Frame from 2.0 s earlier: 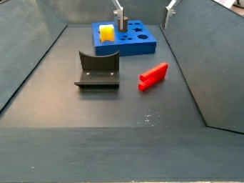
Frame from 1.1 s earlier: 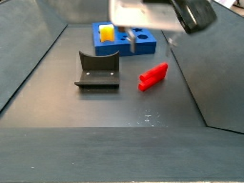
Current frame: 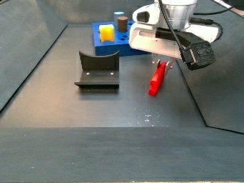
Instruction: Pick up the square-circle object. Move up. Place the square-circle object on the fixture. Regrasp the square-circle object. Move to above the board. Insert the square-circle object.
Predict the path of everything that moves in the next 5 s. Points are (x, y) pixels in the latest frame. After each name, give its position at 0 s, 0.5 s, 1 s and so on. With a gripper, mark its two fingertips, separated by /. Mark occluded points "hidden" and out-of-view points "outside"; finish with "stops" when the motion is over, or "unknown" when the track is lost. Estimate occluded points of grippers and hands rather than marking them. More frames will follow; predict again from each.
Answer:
red square-circle peg: (158, 78) (157, 77) (154, 75) (154, 69) (156, 54) (159, 35) (155, 24) (146, 19) (133, 16) (121, 23) (109, 25)
gripper: (155, 72)/(166, 75) (154, 71)/(165, 74) (151, 70)/(162, 73) (151, 63)/(163, 66) (153, 49)/(165, 52) (156, 30)/(170, 33) (150, 17)/(165, 19) (138, 13)/(153, 13) (124, 11)/(139, 11) (112, 16)/(127, 17) (101, 17)/(116, 18)

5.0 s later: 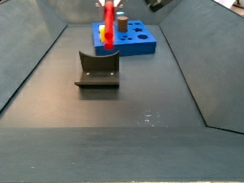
red square-circle peg: (109, 25) (105, 39) (102, 53) (100, 59) (99, 62) stops
gripper: (101, 17)/(116, 18) (91, 17)/(105, 17) (93, 40)/(106, 39) (91, 53)/(104, 53) (86, 54)/(109, 54) (80, 40)/(110, 41) (76, 18)/(109, 18) (80, 4)/(111, 3) (80, 7)/(111, 4) stops

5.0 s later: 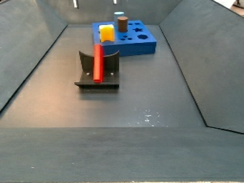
red square-circle peg: (98, 63) (98, 63) (98, 63) (98, 63) (98, 63) (98, 63) (96, 55) (92, 33) (89, 16) hidden hidden
gripper: (80, 8)/(113, 5) (80, 6)/(114, 4) (79, 5)/(114, 3) (84, 30)/(115, 28) (86, 51)/(115, 48) (87, 62)/(114, 60) (91, 53)/(104, 52) (86, 31)/(100, 31) (82, 6)/(98, 5) outside outside

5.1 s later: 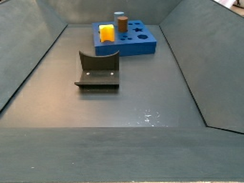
red square-circle peg: hidden hidden hidden hidden hidden hidden hidden (134, 1) (135, 3) (135, 7) (136, 11)
gripper: outside outside outside outside outside outside outside outside outside/(138, 2) (133, 6)/(136, 9) (136, 6)/(139, 9)

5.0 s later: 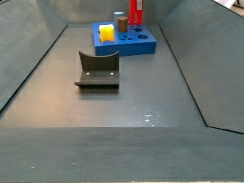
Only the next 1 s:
red square-circle peg: (136, 11) (135, 14) (135, 20)
gripper: (136, 6)/(139, 9) (135, 8)/(137, 11) (135, 13)/(138, 16)

